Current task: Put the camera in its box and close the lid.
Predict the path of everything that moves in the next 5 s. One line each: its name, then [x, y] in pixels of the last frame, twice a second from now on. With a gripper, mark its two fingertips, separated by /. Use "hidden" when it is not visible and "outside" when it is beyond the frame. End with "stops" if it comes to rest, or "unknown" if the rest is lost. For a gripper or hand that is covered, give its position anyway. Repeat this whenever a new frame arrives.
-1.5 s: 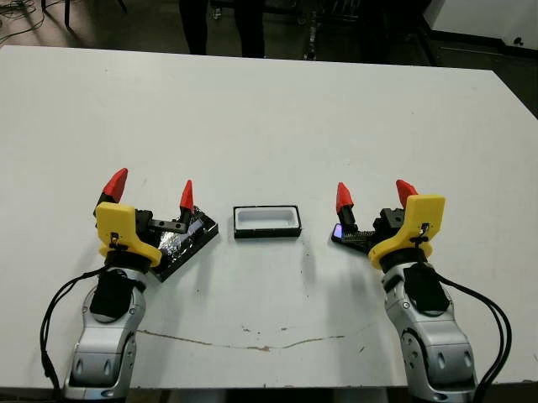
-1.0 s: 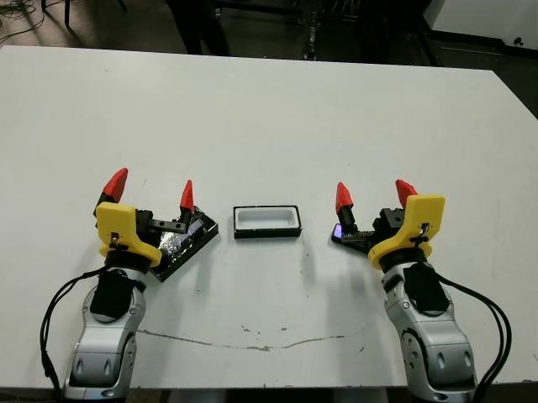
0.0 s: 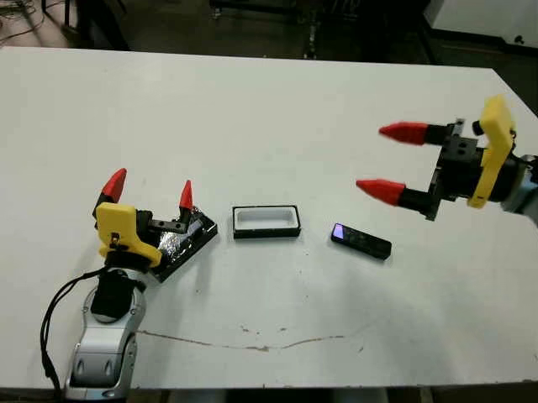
right gripper: [356, 183]/[379, 130] [356, 204]/[373, 151] [356, 225]/[367, 172] [357, 240]/[365, 188] [359, 246]/[368, 196] [361, 255]/[369, 205] [361, 261]/[370, 214] [362, 263]/[371, 220] [362, 258]/[370, 225] [363, 254]/[368, 230] [364, 249]/[368, 231]

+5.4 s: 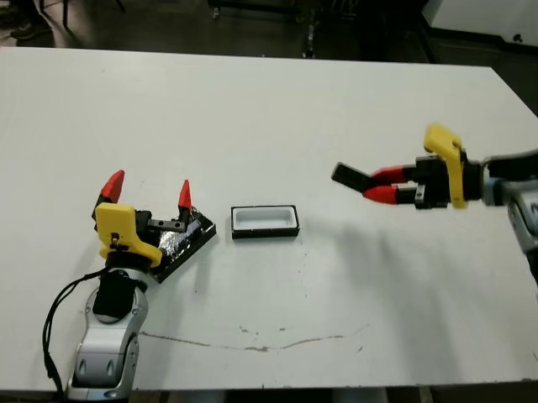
small black camera: [362, 182] [314, 168] [290, 173] [279, 188] [275, 197] [271, 203] [273, 204] [273, 206] [270, 212] [267, 215] [264, 217]
right gripper: [362, 195]/[370, 177] [319, 179]/[319, 160] [298, 183]/[295, 163] [289, 196]/[283, 177] [285, 205]/[280, 187] [281, 212]/[276, 193] [284, 212]/[279, 194] [284, 214]/[278, 195] [280, 220]/[275, 201] [277, 223]/[272, 204] [274, 224]/[269, 206]

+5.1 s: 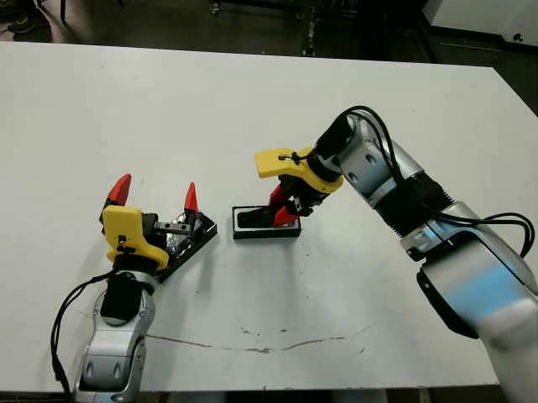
right gripper: [274, 224]/[269, 206] [270, 226]/[265, 207] [269, 221]/[263, 194] [273, 208]/[266, 162] [279, 148]/[288, 97] [291, 142]/[304, 112] [296, 161]/[305, 146] [297, 177]/[302, 169] [294, 191]/[297, 187] [289, 201]/[291, 197] [288, 208]/[290, 204]

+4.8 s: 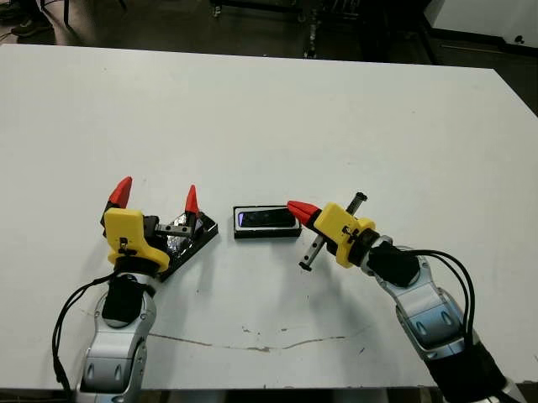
left gripper: [130, 177]/[193, 185] [131, 177]/[193, 185] [131, 177]/[193, 186] [129, 175]/[192, 185] [131, 171]/[191, 187] [143, 168]/[193, 193] [163, 184]/[206, 215] [175, 199]/[212, 234] [173, 205]/[208, 242] [167, 218]/[202, 254] [163, 228]/[197, 264]
right gripper: [287, 206]/[289, 201] [289, 210]/[291, 206] [290, 213]/[293, 209] [310, 191]/[313, 187] [346, 153]/[350, 148] [361, 141]/[366, 137] [365, 142]/[370, 138] [361, 148]/[366, 143] stops

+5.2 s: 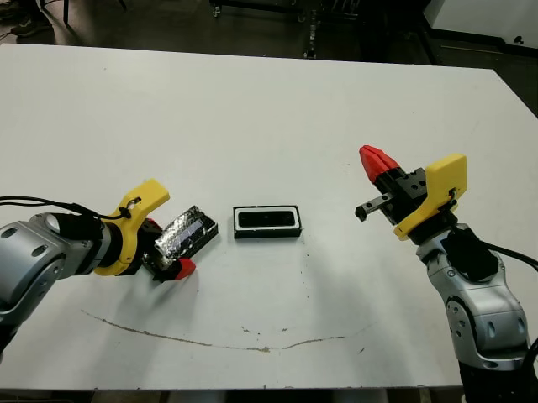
glossy black box lid: [177, 243] [175, 246] [171, 252] [183, 182] [205, 172] [222, 185] [232, 198] [233, 212] [236, 214] [242, 214] [247, 215]
left gripper: [161, 230]/[196, 266] [157, 234]/[188, 264] [154, 238]/[176, 271] [164, 169]/[191, 204] [189, 158]/[209, 195] [208, 171]/[223, 208] [220, 183]/[231, 220] [221, 196]/[232, 233] [224, 198]/[234, 235] [229, 199]/[239, 235] [234, 198]/[244, 235]

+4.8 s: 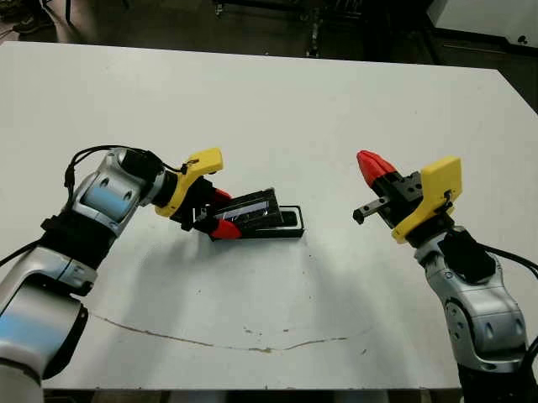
glossy black box lid: [245, 214] [250, 215] [255, 216] [261, 218] [270, 219] stops
left gripper: [231, 198]/[241, 234] [238, 199]/[247, 236] [244, 200]/[253, 237] [252, 200]/[259, 238] [260, 200]/[266, 239] [263, 202]/[268, 240] [272, 202]/[274, 243] [282, 200]/[280, 248] [270, 202]/[273, 252] [221, 182]/[228, 232] [189, 153]/[206, 196]

